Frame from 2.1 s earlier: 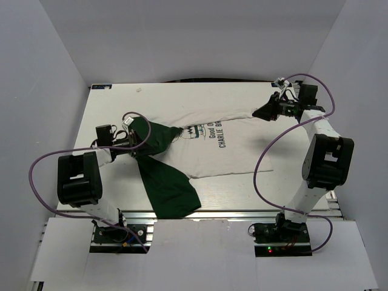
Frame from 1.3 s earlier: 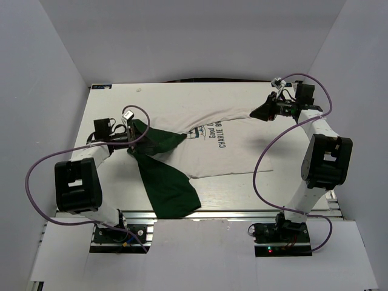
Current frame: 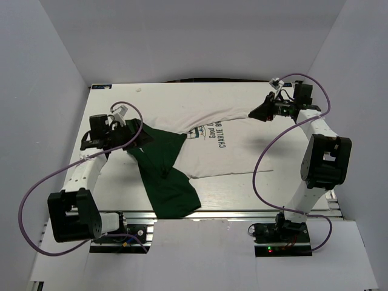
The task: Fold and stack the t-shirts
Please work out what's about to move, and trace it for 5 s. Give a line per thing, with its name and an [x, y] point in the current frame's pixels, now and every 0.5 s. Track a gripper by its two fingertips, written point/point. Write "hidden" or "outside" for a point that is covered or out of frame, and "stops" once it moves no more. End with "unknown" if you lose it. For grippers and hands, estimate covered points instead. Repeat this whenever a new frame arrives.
robot's left gripper: [143, 143]/[155, 139] [160, 142]/[174, 140] [165, 140]/[174, 140] [166, 145]/[172, 145] [170, 146]/[170, 146] [183, 151]/[183, 151] [191, 160]/[204, 157] [175, 140]/[178, 139] [183, 158]/[183, 158] [178, 146]/[186, 143] [169, 146]/[177, 142]
robot's right gripper: [248, 115]/[249, 113] [243, 118]/[244, 116] [243, 118]/[244, 116] [242, 119]/[244, 117] [243, 119]/[245, 118] [243, 119]/[245, 118] [243, 120]/[245, 118] [249, 125]/[251, 122] [250, 125]/[252, 123] [255, 109]/[259, 109] [255, 110]/[259, 110]

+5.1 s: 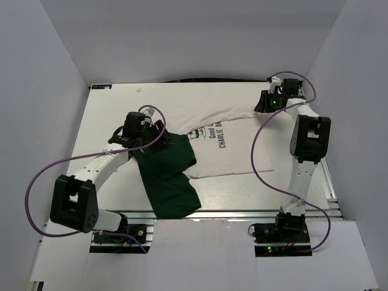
robot's left gripper: [169, 146]/[177, 142] [168, 147]/[176, 142] [166, 147]/[174, 142] [165, 146]/[173, 142] [164, 147]/[172, 143] [164, 151]/[172, 146] [145, 151]/[156, 141] [140, 179]/[149, 168] [140, 185]/[148, 178] [146, 180]/[146, 180] [146, 180]/[146, 180]
robot's right gripper: [255, 110]/[259, 110] [255, 112]/[257, 112] [259, 112]/[259, 112] [261, 115]/[261, 115] [263, 118]/[263, 118] [265, 120]/[268, 120] [266, 124]/[271, 116] [264, 164]/[265, 147] [264, 165]/[267, 149] [263, 167]/[265, 150] [266, 176]/[264, 160]

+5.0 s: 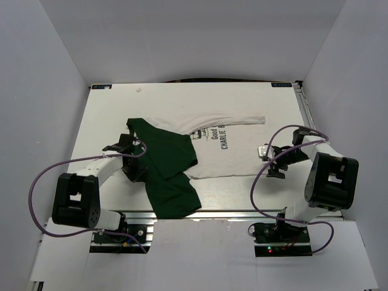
white t-shirt with green sleeves: [199, 155] [199, 155] [198, 153] [194, 145] [194, 137] [193, 134] stops
robot's left gripper: [146, 180]/[146, 180] [146, 180]/[146, 180] [145, 171]/[145, 171] [141, 145]/[141, 145] [138, 131]/[138, 131] [138, 120]/[138, 120] [138, 121]/[138, 121] [139, 125]/[139, 125] [139, 127]/[139, 127] [139, 126]/[139, 126] [139, 123]/[139, 123]
robot's right gripper: [266, 176]/[264, 160] [267, 175]/[267, 172] [269, 164]/[269, 164] [270, 135]/[270, 135] [270, 125]/[270, 125] [265, 118]/[265, 118] [260, 116]/[260, 116] [258, 116]/[258, 116] [258, 116]/[258, 116] [258, 116]/[258, 116] [260, 110]/[264, 108]

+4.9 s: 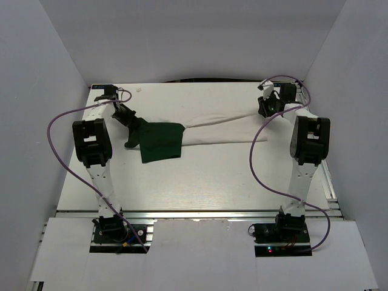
robot's left gripper: [139, 124]/[139, 124] [139, 121]/[143, 114] [133, 107]/[141, 95] [120, 138]/[129, 127] [126, 164]/[132, 157] [131, 171]/[137, 165] [135, 165]/[141, 159] [143, 157]/[144, 156] [142, 151]/[142, 151] [142, 138]/[142, 138] [144, 128]/[144, 128]
robot's right gripper: [259, 112]/[262, 110] [250, 104]/[252, 102] [224, 133]/[225, 124] [184, 151]/[181, 140] [173, 161]/[170, 151] [174, 157]/[173, 151] [174, 157]/[173, 151] [174, 156]/[174, 153] [174, 153]/[174, 153] [170, 134]/[170, 134] [172, 129]/[172, 129]

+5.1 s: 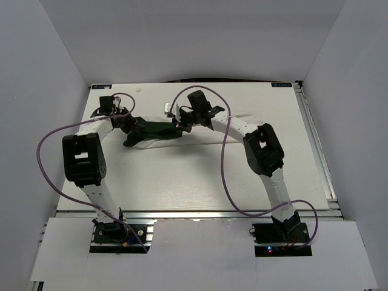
white t-shirt with green sleeves: [195, 130] [195, 130] [195, 130] [195, 130] [195, 130] [195, 130] [195, 130] [195, 130] [197, 129] [200, 127] [211, 125]
robot's left gripper: [144, 127]/[144, 127] [146, 128]/[147, 126] [143, 125]/[145, 121] [139, 116]/[140, 114] [126, 128]/[140, 121] [127, 135]/[142, 133] [131, 132]/[144, 130] [137, 132]/[143, 131] [142, 134]/[143, 134] [144, 121]/[144, 121] [175, 104]/[176, 104]
robot's right gripper: [172, 129]/[172, 129] [173, 128]/[173, 128] [173, 120]/[176, 114] [184, 122]/[185, 118] [203, 127]/[205, 117] [206, 138]/[208, 130] [206, 139]/[208, 130] [207, 138]/[209, 129] [212, 135]/[214, 127] [218, 136]/[221, 127] [225, 136]/[228, 128]

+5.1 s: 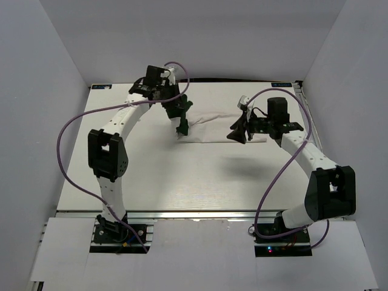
robot's left gripper: [184, 107]/[184, 107] [200, 116]/[200, 116] [202, 122]/[203, 122] [204, 124]/[205, 124] [206, 111]/[221, 107] [195, 104]/[209, 101] [189, 129]/[189, 129] [186, 139]/[186, 139] [185, 142]/[185, 142] [172, 129]/[183, 126] [164, 134]/[176, 129]
robot's right gripper: [227, 136]/[230, 128] [230, 138]/[234, 131] [231, 140]/[235, 132] [231, 141]/[235, 134] [232, 142]/[235, 134] [222, 135]/[224, 130] [204, 131]/[204, 131] [203, 134]/[203, 134] [205, 135]/[205, 135] [240, 108]/[250, 103] [257, 117]/[271, 116]

